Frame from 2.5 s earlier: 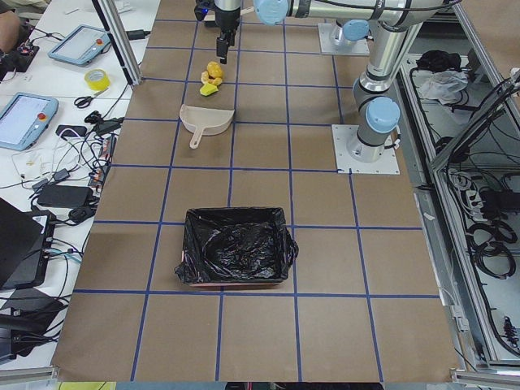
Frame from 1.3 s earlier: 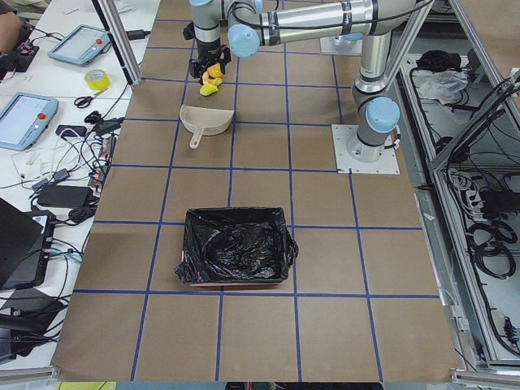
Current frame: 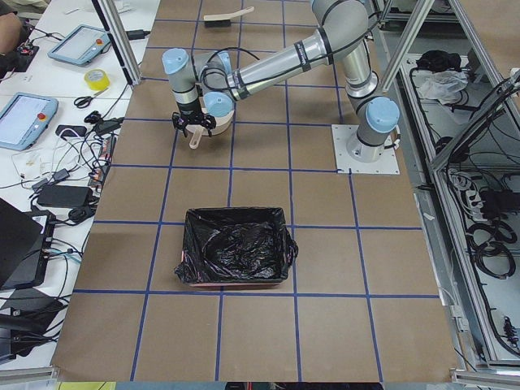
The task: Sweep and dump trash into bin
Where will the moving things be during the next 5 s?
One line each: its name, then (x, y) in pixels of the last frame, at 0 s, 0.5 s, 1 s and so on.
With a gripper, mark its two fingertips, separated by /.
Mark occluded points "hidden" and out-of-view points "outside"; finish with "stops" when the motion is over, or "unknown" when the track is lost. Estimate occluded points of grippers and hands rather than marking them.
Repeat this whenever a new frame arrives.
beige hand brush with black bristles: (225, 17) (225, 17) (225, 17) (224, 16) (223, 13) (224, 22) (225, 32) (226, 52) (226, 64) (226, 69) hidden
robot's right gripper: outside (247, 8)/(242, 1) (249, 15)/(245, 8) (249, 16)/(247, 13) (247, 13)/(246, 11) (247, 15)/(247, 12) (250, 34)/(251, 31) (252, 58)/(253, 54) (252, 68)/(253, 64) (251, 77)/(252, 73) (246, 88)/(248, 84)

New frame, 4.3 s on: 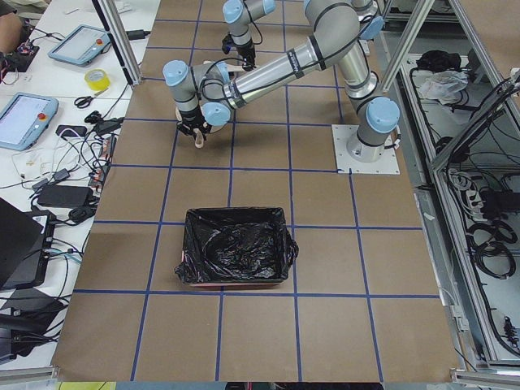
beige dustpan: (201, 121) (201, 121) (201, 121) (201, 121) (201, 121) (201, 121) (198, 120) (197, 125) (205, 146) (220, 170) (247, 202)
beige hand brush with black bristles: (226, 69) hidden hidden hidden hidden hidden hidden (212, 17) (219, 10) (224, 8) (224, 14)
yellow sponge piece: hidden hidden hidden hidden hidden hidden hidden hidden hidden (218, 170) (238, 200)
orange-brown toy potato: hidden hidden hidden hidden hidden hidden hidden (203, 120) (212, 140) (227, 165) (248, 197)
robot's left gripper: (197, 140)/(205, 139) (197, 140)/(204, 139) (197, 140)/(204, 139) (197, 139)/(204, 139) (197, 139)/(205, 138) (197, 139)/(205, 138) (195, 138)/(203, 137) (192, 145)/(200, 144) (198, 171)/(207, 170) (211, 196)/(221, 196) (226, 229)/(236, 232)
robot's right gripper: (252, 74)/(253, 70) (249, 85)/(250, 81) (242, 99)/(244, 95) (240, 109)/(241, 106) (242, 116)/(243, 112) (246, 103)/(247, 99) (242, 62)/(243, 58) (243, 13)/(244, 9) (250, 1)/outside (249, 8)/(249, 5) (248, 15)/(248, 12)

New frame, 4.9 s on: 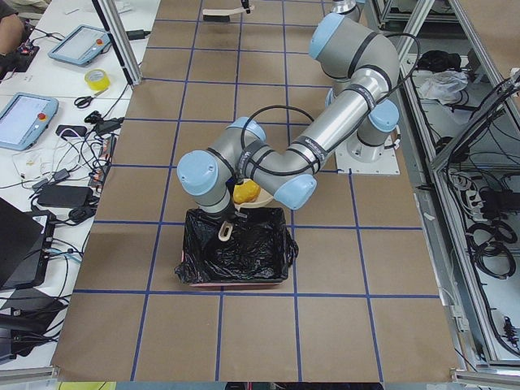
beige dustpan: (245, 196) (255, 226) (249, 234) (240, 239) (231, 243) (229, 245) (226, 246) (227, 246) (230, 244) (234, 242) (237, 240)
yellow sponge piece: (238, 196) (239, 219) (232, 225) (225, 229) (219, 233) (219, 235) (219, 237) (222, 236) (229, 233) (235, 229) (240, 227)
orange-brown toy potato: (247, 190) (251, 226) (248, 234) (243, 237) (240, 239) (251, 236) (262, 232) (266, 230) stops
pale curved toy croissant: hidden (242, 199) (239, 204) (236, 210) (233, 216) (240, 222) (247, 228) stops
robot's left gripper: (225, 222)/(235, 225) (220, 252)/(229, 258) (208, 268)/(216, 275) (196, 265)/(204, 273) (184, 256)/(191, 264) (178, 257)/(185, 265) (183, 250)/(189, 258) (186, 241)/(192, 249) (183, 234)/(190, 242) (197, 222)/(204, 229) (205, 213)/(213, 220)
robot's right gripper: (248, 14)/(248, 11) (248, 16)/(248, 13) (249, 16)/(249, 13) (248, 16)/(248, 13) (247, 13)/(247, 8) outside outside outside outside outside outside

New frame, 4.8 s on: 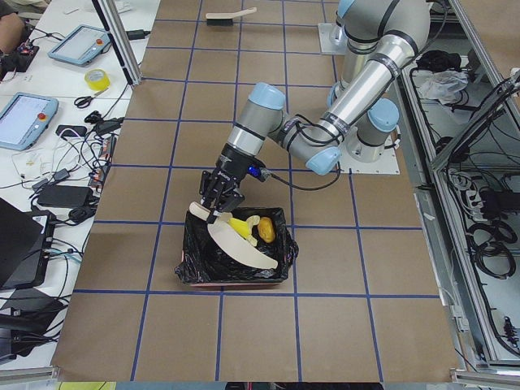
beige dustpan: (236, 241) (239, 239) (243, 237) (246, 235) (250, 232) (253, 229) (256, 227) (256, 227) (249, 206) (242, 185) (235, 160)
yellow sponge piece: (239, 227) (241, 227) (244, 227) (246, 228) (249, 235) (252, 241) (255, 248) (257, 259) stops
robot's left gripper: (201, 217)/(208, 224) (208, 211)/(215, 217) (208, 210)/(216, 216) (211, 209)/(220, 215) (217, 206)/(226, 211) (225, 201)/(234, 206) (229, 199)/(239, 204) (230, 200)/(240, 205) (213, 209)/(222, 215) (204, 189)/(212, 197) (202, 150)/(211, 156)

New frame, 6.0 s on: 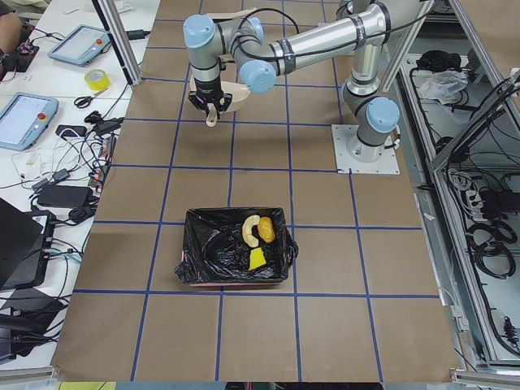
beige dustpan: (219, 97) (214, 103) (210, 110) (207, 114) (208, 117) stops
robot's left gripper: (209, 118)/(218, 118) (202, 128)/(211, 128) (199, 131)/(206, 131) (198, 132)/(206, 133) (198, 136)/(205, 136) (198, 137)/(206, 137) (197, 139)/(205, 139) (190, 135)/(207, 136) (191, 108)/(210, 107) (207, 67)/(226, 62) (235, 52)/(252, 41)

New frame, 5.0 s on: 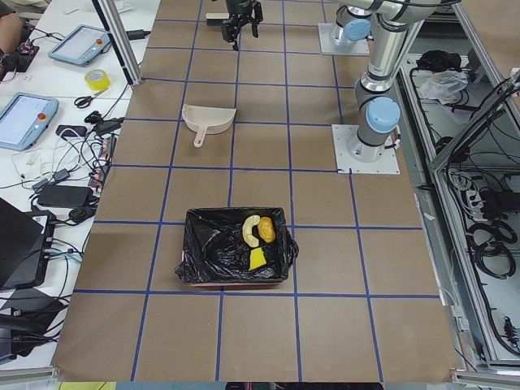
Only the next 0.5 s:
robot's left gripper: (237, 51)/(254, 39) (255, 50)/(262, 34)

